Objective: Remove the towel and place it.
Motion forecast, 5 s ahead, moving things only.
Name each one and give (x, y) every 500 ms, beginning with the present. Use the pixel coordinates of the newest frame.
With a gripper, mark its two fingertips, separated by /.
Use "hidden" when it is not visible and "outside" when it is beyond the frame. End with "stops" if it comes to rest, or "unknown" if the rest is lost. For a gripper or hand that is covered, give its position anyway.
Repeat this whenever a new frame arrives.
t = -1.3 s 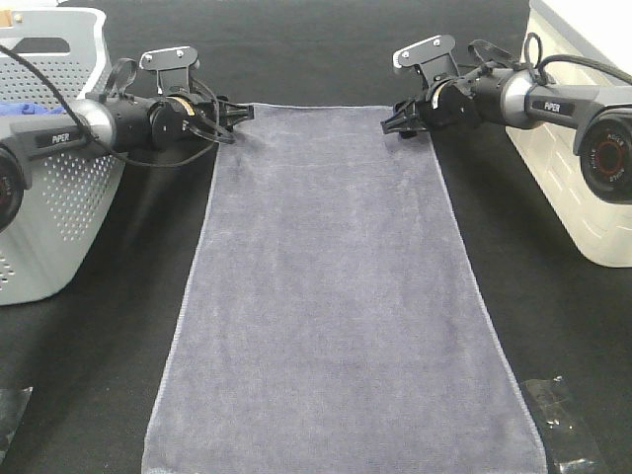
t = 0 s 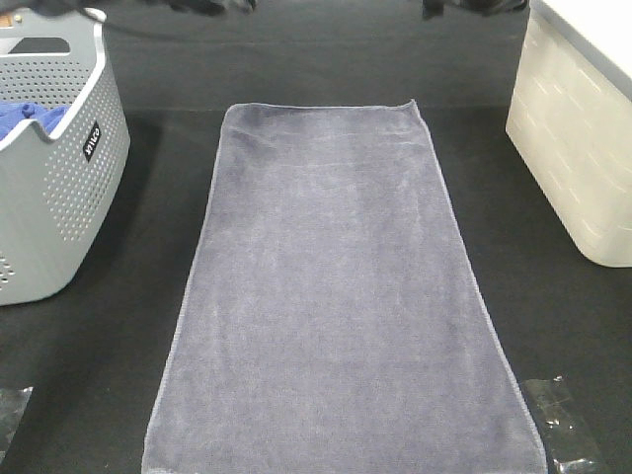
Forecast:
right gripper: (424, 10)/(429, 17) outside outside (577, 93)/(584, 95) outside outside outside outside outside outside outside

